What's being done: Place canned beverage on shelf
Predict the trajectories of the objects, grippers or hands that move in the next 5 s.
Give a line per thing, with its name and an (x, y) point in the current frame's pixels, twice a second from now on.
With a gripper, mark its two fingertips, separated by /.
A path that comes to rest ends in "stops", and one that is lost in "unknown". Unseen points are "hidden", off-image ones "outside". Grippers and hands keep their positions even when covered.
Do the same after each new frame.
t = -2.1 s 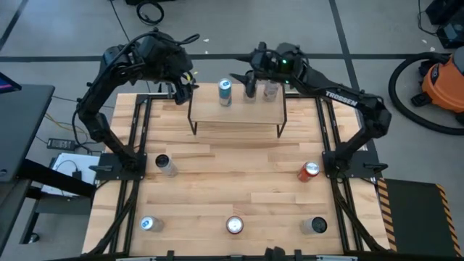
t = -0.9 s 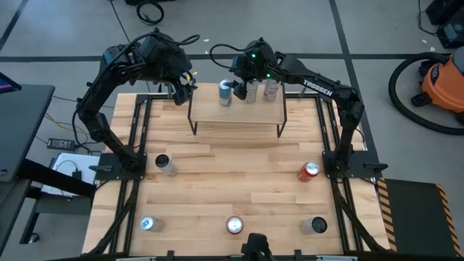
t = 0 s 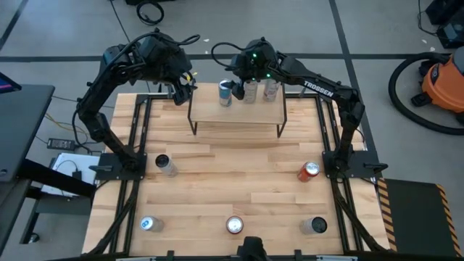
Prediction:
robot's right gripper: (221, 85)/(225, 70) (220, 90)/(224, 73) (221, 90)/(226, 74) (224, 86)/(228, 76) (223, 88)/(228, 76) (224, 86)/(230, 76) (225, 85)/(231, 75) (225, 86)/(232, 75) (225, 87)/(232, 75) (228, 80)/(235, 65) (250, 72)/(259, 60)

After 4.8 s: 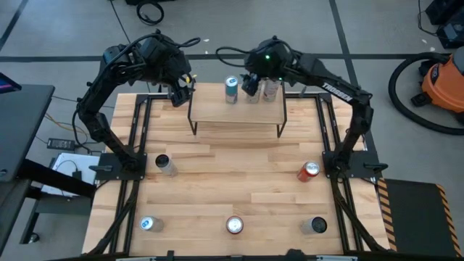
robot's left gripper: (188, 71)/(195, 90) (188, 72)/(195, 90) (188, 72)/(195, 90) (188, 72)/(195, 90) (188, 72)/(195, 90) (186, 77)/(193, 95) (187, 85)/(194, 103) (169, 97)/(175, 114) (165, 114)/(172, 129) (171, 125)/(176, 141) (176, 131)/(179, 148)
robot's right gripper: (242, 74)/(251, 60) (256, 71)/(261, 65) (259, 75)/(260, 74) (256, 80)/(257, 79) (254, 80)/(254, 79) (261, 80)/(262, 79) (273, 85)/(273, 85) (283, 91)/(284, 91) (283, 104)/(283, 103) (284, 122)/(284, 122) (282, 130)/(282, 129)

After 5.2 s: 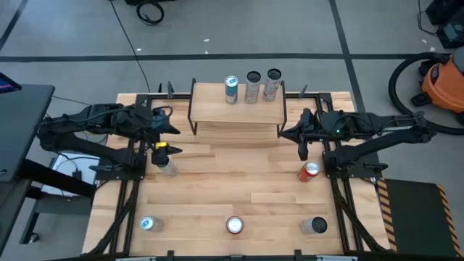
robot's left gripper: (181, 133)/(183, 151) (186, 132)/(186, 151) (194, 128)/(195, 147) (206, 132)/(209, 149) (216, 138)/(217, 155) (222, 154)/(222, 172) (226, 169)/(224, 187) (220, 180)/(217, 199) stops
robot's right gripper: (280, 135)/(280, 134) (276, 144)/(276, 144) (274, 145)/(274, 144) (273, 146)/(273, 145) (273, 146)/(273, 145) (272, 145)/(272, 145) (268, 149)/(268, 148) (261, 174)/(260, 174) (256, 181)/(256, 180) (255, 183)/(255, 183) (255, 188)/(253, 184)

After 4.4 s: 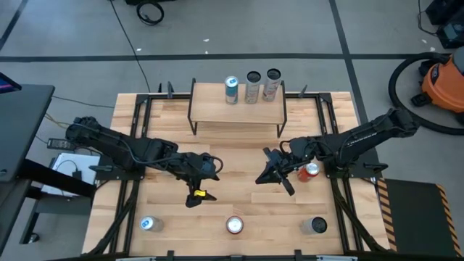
robot's right gripper: (256, 183)/(255, 183) (254, 186)/(253, 184) (259, 195)/(253, 186) (257, 192)/(252, 178) (259, 200)/(253, 185) (260, 204)/(252, 186) (257, 218)/(247, 198) (248, 223)/(238, 203) (242, 225)/(234, 206) (243, 232)/(234, 213) (245, 235)/(236, 215)

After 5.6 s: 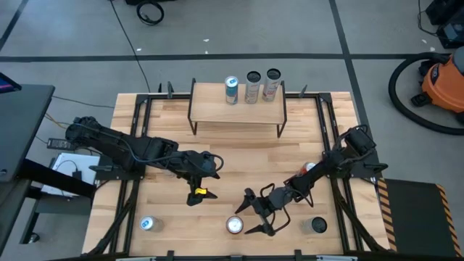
red can with silver top: (234, 225) (235, 228) (235, 229) (235, 229) (234, 229) (233, 229) (232, 228) (225, 213) (218, 188) stops
robot's left gripper: (220, 179)/(217, 198) (221, 175)/(219, 193) (221, 174)/(219, 193) (222, 166)/(222, 183) (222, 165)/(223, 183) (222, 165)/(223, 183) (222, 166)/(223, 183) (216, 168)/(217, 185) (216, 171)/(217, 189) (215, 177)/(215, 194) (216, 177)/(216, 194)
robot's right gripper: (244, 234)/(235, 214) (241, 239)/(231, 220) (240, 239)/(230, 220) (240, 239)/(230, 220) (241, 243)/(231, 224) (238, 238)/(230, 221) (234, 235)/(228, 220) (226, 218)/(222, 203) (219, 196)/(218, 182) stops

